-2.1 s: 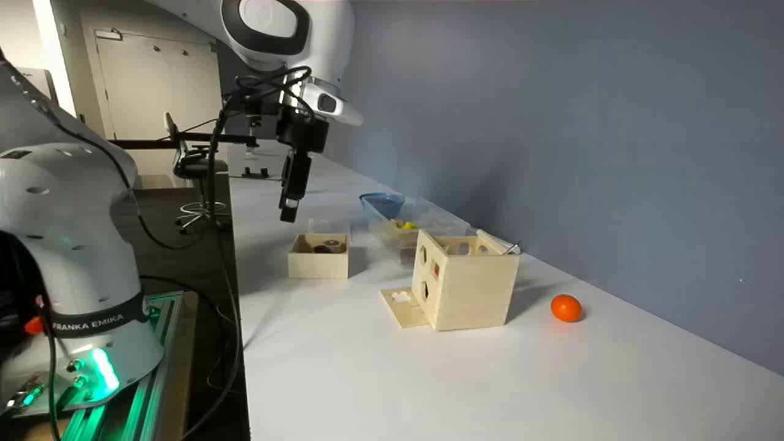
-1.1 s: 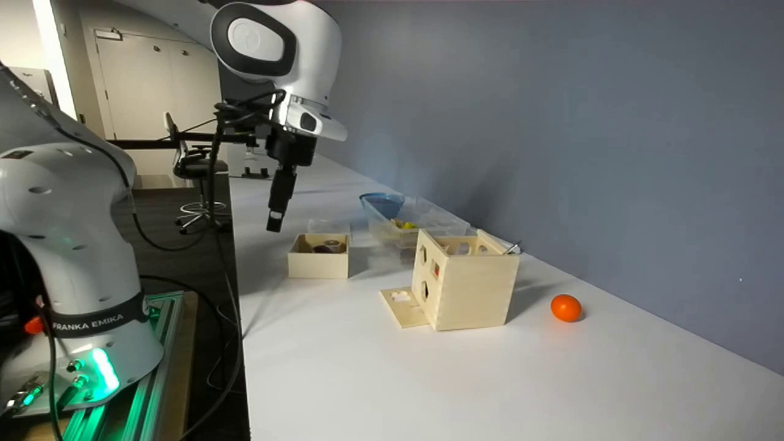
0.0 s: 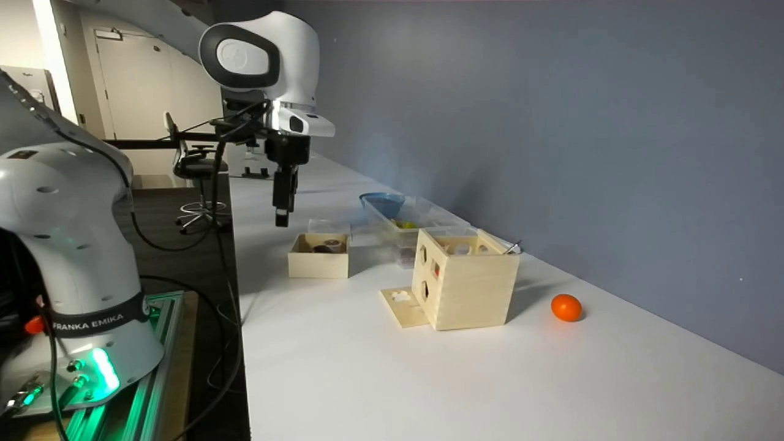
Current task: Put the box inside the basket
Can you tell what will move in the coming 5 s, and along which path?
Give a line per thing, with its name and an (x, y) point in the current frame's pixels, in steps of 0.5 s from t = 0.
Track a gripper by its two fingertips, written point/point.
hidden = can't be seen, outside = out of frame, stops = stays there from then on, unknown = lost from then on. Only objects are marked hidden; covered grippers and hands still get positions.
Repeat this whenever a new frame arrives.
small wooden box: (318, 256) (318, 256) (318, 256) (319, 257) (321, 259) (314, 248) (305, 232) (297, 214) (300, 196) (323, 182) (364, 172)
gripper: (283, 226)/(289, 213) (308, 215)/(313, 205) (320, 236)/(327, 227) (326, 254)/(337, 245) (324, 277)/(335, 269) (327, 275)/(330, 272) (316, 257)/(318, 256) (312, 222)/(312, 221) (310, 215)/(310, 214) (336, 191)/(336, 190) (381, 178)/(382, 177)

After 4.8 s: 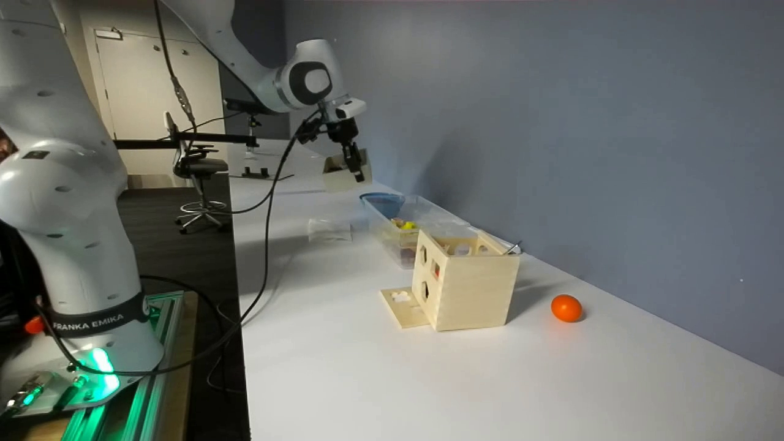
small wooden box: (347, 170) (389, 175) (405, 182) (429, 189) (446, 188) (451, 185) (443, 180) (437, 177) (431, 176) (424, 174) (420, 176)
gripper: (361, 181)/(361, 180) (410, 174)/(410, 173) (416, 187)/(416, 186) (437, 192)/(438, 192) (459, 194)/(460, 193) (466, 184)/(466, 184) (466, 178)/(465, 178) (456, 174)/(456, 174) (457, 171)/(456, 172) (445, 168)/(444, 169) (446, 170)/(444, 171)

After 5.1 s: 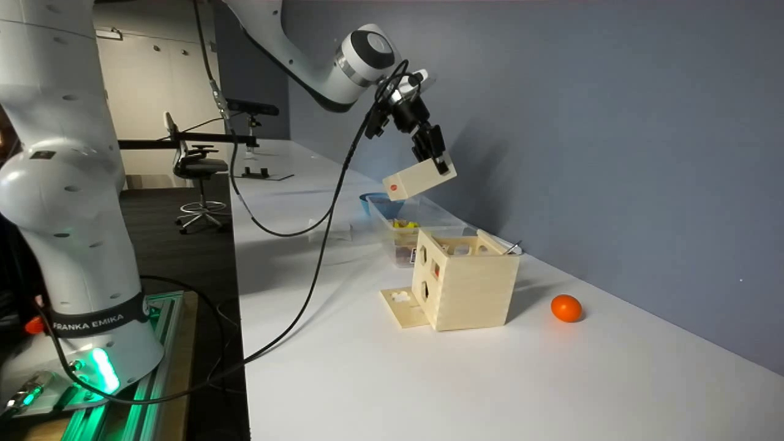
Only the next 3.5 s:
small wooden box: (419, 176) (402, 188) (404, 184) (407, 196) (404, 210) (398, 220) (405, 225) (414, 229)
gripper: (445, 171)/(444, 172) (428, 188)/(426, 188) (428, 187)/(426, 187) (428, 203)/(427, 203) (428, 220)/(427, 219) (417, 231)/(416, 230) (424, 232)/(422, 230) (457, 185)/(453, 181)

